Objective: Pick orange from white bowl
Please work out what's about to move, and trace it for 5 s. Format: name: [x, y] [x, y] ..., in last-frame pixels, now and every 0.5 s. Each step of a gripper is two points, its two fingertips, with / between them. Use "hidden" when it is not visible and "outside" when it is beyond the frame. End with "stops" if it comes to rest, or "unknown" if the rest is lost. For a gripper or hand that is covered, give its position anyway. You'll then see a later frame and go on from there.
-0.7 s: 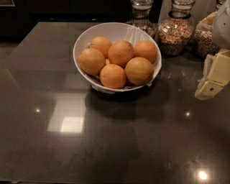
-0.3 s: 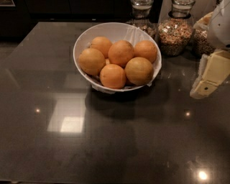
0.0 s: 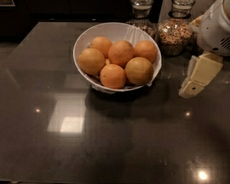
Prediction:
robot gripper with cream fingers: [182, 95]/[189, 28] [167, 95]/[178, 33] [158, 97]/[172, 37] [152, 99]/[169, 41] [143, 95]/[160, 43] [134, 88]/[151, 43] [135, 81]/[149, 45] [135, 78]/[147, 48] [134, 78]/[145, 49] [131, 84]/[141, 52] [130, 88]/[141, 55]

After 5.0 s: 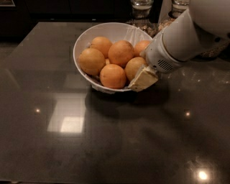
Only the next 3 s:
robot gripper with cream fingers: [130, 88]/[141, 55] [129, 87]/[139, 55] [128, 86]/[139, 55] [128, 85]/[139, 56] [129, 83]/[140, 58] [129, 83]/[140, 57] [130, 80]/[141, 55]

